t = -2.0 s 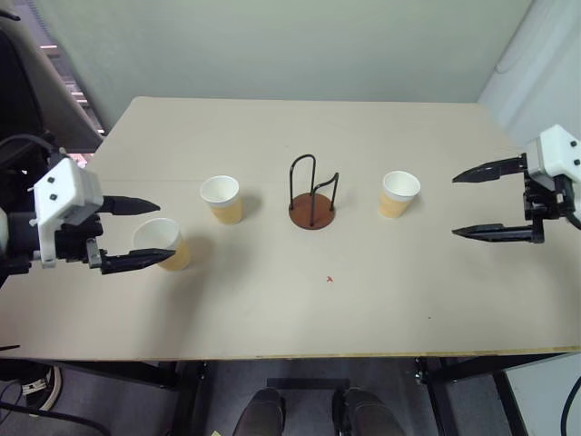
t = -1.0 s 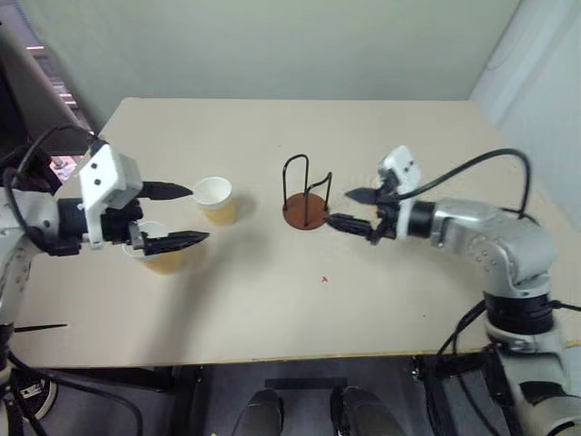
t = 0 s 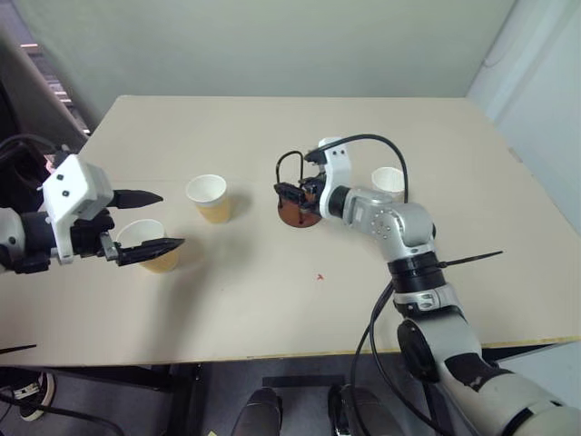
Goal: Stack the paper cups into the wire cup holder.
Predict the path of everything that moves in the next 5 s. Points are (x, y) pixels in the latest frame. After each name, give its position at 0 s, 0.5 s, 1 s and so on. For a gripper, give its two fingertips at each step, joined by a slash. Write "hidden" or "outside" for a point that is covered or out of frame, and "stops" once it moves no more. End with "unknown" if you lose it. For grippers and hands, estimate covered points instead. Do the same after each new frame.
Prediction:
wire cup holder with wooden base: (301, 194) (328, 203) (340, 265) (322, 261) (331, 263) stops
yellow and white paper cup: (393, 193) (393, 193) (393, 193) (393, 193) (393, 193) (393, 193) (393, 193) (386, 196) (367, 204) (352, 209) (345, 230)
left gripper: (163, 199)/(185, 240) (200, 205)/(212, 250) (240, 227)/(238, 273) (245, 232)/(243, 279) (249, 231)/(247, 277) (257, 218)/(258, 262) (261, 205)/(267, 247) (257, 209)/(264, 252) (254, 211)/(260, 254) (250, 214)/(254, 258) (235, 209)/(241, 253)
right gripper: (303, 158)/(273, 187) (323, 191)/(318, 195) (334, 265)/(333, 272) (321, 266)/(323, 275) (341, 267)/(347, 288) (377, 221)/(379, 259) (394, 176)/(387, 205) (381, 193)/(374, 211) (372, 204)/(362, 221) (365, 213)/(352, 228) (342, 208)/(350, 263)

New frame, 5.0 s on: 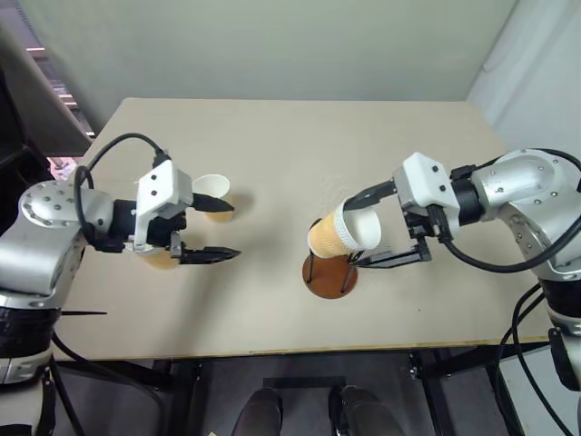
wire cup holder with wooden base: (331, 263) (331, 263) (331, 263) (331, 263) (331, 263) (331, 263) (339, 265) (346, 267) stops
yellow and white paper cup: (345, 230) (343, 232) (338, 257) (338, 257) (338, 257) (338, 257) (344, 259) (350, 261) stops
yellow and white paper cup: (157, 244) (157, 244) (157, 244) (157, 244) (157, 244) (186, 224) (339, 193) (343, 219) (355, 241) (351, 255) (351, 255)
left gripper: (235, 209)/(241, 253) (234, 209)/(241, 252) (200, 203)/(208, 247) (147, 229)/(151, 270) (153, 247)/(154, 273) (180, 233)/(182, 240) (315, 195)/(319, 213) (326, 223)/(327, 235) (349, 235)/(326, 254) (309, 187)/(290, 221) (235, 196)/(233, 224)
right gripper: (342, 208)/(350, 263) (349, 207)/(359, 260) (404, 155)/(409, 215) (408, 153)/(412, 215) (393, 156)/(397, 218) (403, 151)/(405, 213) (440, 157)/(436, 224) (456, 164)/(443, 233) (453, 167)/(438, 236) (442, 165)/(431, 233) (414, 173)/(405, 228)

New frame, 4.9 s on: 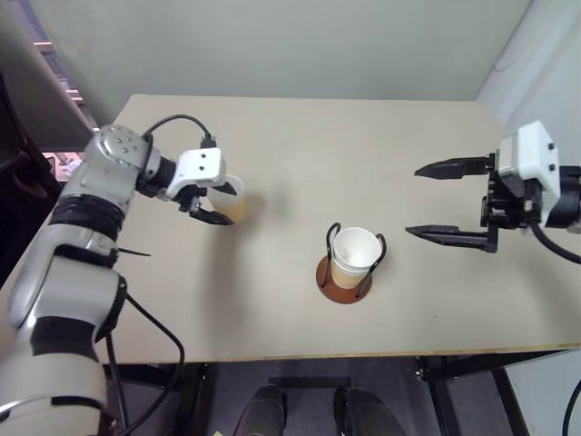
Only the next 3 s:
yellow and white paper cup: (225, 200) (223, 201) (245, 186) (333, 146) (348, 208) (356, 245) (348, 250)
left gripper: (237, 194)/(234, 223) (227, 200)/(227, 227) (246, 195)/(251, 204) (319, 149)/(333, 176) (337, 212)/(341, 233) (363, 229)/(333, 260) (254, 217)/(242, 255)
right gripper: (414, 173)/(405, 229) (417, 171)/(404, 225) (419, 175)/(408, 230) (428, 189)/(422, 251) (446, 192)/(432, 255) (452, 191)/(435, 254) (464, 192)/(454, 243)

